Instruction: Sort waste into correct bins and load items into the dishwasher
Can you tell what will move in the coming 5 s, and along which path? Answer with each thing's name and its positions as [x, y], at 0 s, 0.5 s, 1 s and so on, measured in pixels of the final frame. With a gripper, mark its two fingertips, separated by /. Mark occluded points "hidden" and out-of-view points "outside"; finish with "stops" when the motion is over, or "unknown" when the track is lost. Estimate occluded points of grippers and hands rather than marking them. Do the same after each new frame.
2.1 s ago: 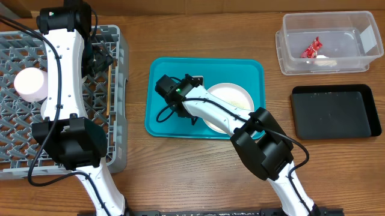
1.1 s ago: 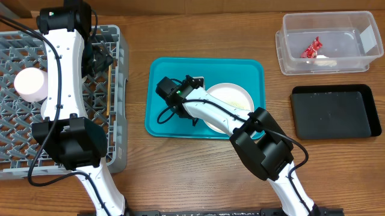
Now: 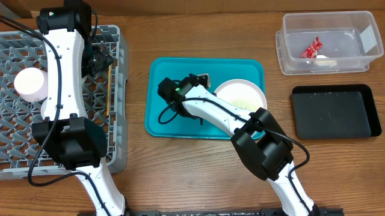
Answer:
white plate: [240, 104] [255, 100] [269, 95] [310, 92] [339, 93] [349, 98] [340, 95] [339, 94] [344, 94] [345, 92] [354, 90]
rice with food scraps: [242, 109] [255, 105] [269, 101] [305, 101] [332, 104] [346, 111] [339, 112] [339, 115] [342, 118] stops
robot's right gripper: [216, 106]/[216, 106] [226, 107]/[226, 107] [241, 90]/[241, 90] [295, 73]/[295, 73] [322, 69]/[322, 69] [342, 72]/[342, 72] [336, 68]/[336, 68] [332, 68]/[332, 68] [353, 67]/[353, 67] [362, 67]/[362, 67] [369, 67]/[369, 67]

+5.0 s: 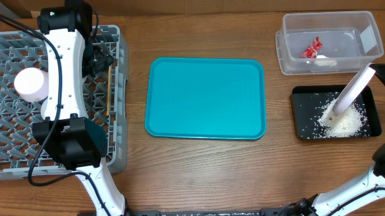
white plate: [354, 90] [356, 90] [359, 93] [328, 89] [276, 80] [227, 78] [196, 103] stops
robot's left gripper: [77, 91]/[102, 72] [77, 91]/[102, 72] [76, 91]/[102, 72] [76, 91]/[101, 72] [76, 91]/[101, 72] [76, 91]/[101, 72] [76, 91]/[101, 72] [76, 91]/[101, 72] [76, 91]/[101, 72] [77, 91]/[102, 71] [115, 87]/[139, 66]
robot's right gripper: [370, 67]/[370, 67] [371, 68]/[371, 68] [374, 73]/[374, 73] [367, 67]/[367, 67] [287, 56]/[287, 56] [192, 81]/[192, 81] [167, 97]/[176, 97] [183, 88]/[214, 90] [295, 36]/[333, 45] [359, 40]/outside [361, 41]/outside

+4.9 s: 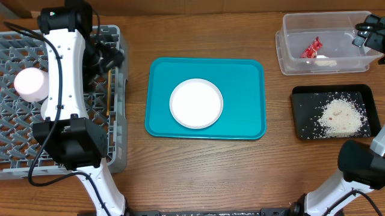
white plate: [196, 103] [196, 103] [196, 103] [196, 103] [196, 103] [196, 103] [195, 102] [178, 76] [150, 49] [121, 41] [113, 40]
robot's left gripper: [99, 90]/[122, 68] [191, 98]/[219, 95] [213, 115]/[233, 115] [206, 103]/[226, 103] [206, 104]/[228, 108] [209, 110]/[225, 115] [220, 111]/[220, 111] [209, 81]/[210, 81] [158, 39]/[158, 39] [118, 25]/[118, 25] [117, 29]/[117, 29]

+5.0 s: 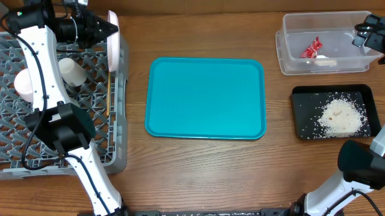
white plate: [113, 41] [112, 54] stops
robot's left gripper: [116, 29]/[116, 29] [105, 43]/[113, 24] [88, 42]/[108, 25] [144, 125]/[182, 139] [142, 130]/[182, 145] [147, 120]/[180, 137] [135, 119]/[165, 135] [107, 118]/[142, 124] [104, 127]/[138, 129] stops

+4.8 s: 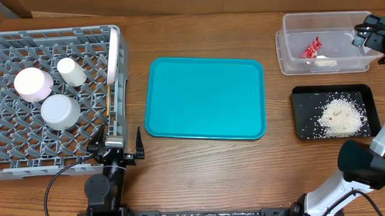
robot's right gripper: [361, 41]/outside [364, 40]/outside outside [338, 128]/outside [277, 132]/[309, 121] [271, 125]/[301, 115] [278, 123]/[309, 120] [286, 121]/[318, 121] stops

